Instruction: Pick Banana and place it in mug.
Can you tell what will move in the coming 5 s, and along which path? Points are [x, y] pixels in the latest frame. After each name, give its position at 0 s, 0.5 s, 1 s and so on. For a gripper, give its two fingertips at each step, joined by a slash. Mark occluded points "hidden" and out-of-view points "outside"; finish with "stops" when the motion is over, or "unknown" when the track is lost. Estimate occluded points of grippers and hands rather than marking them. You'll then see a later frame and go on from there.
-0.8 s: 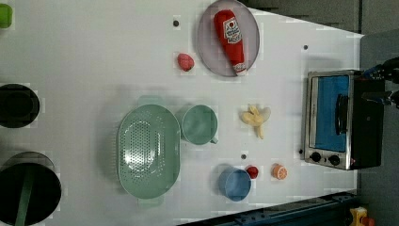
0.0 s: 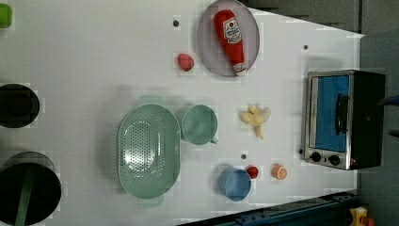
peeled yellow toy banana: [256, 119] [256, 119] [256, 119] [256, 119] [255, 119] [284, 119] [317, 119] [310, 125] [274, 134] [236, 139] [210, 137]
black two-finger robot gripper: [377, 104]/[389, 132] [294, 108]/[310, 131] [269, 111]/[284, 132] [253, 109]/[266, 128] [246, 115]/[254, 127] [274, 116]/[282, 128] [309, 117]/[316, 128] [301, 123]/[310, 135] [265, 133]/[275, 145] [226, 137]/[235, 149] [199, 135]/[208, 147]

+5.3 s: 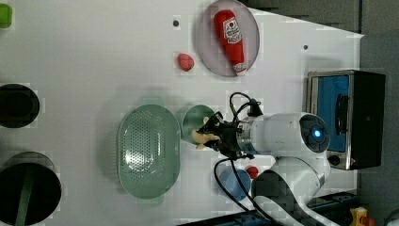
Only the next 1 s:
peeled yellow toy banana: [206, 134] [202, 131] [198, 127]
black two-finger robot gripper: [196, 131]/[204, 144] [214, 122]/[225, 143] [233, 113]/[246, 141]

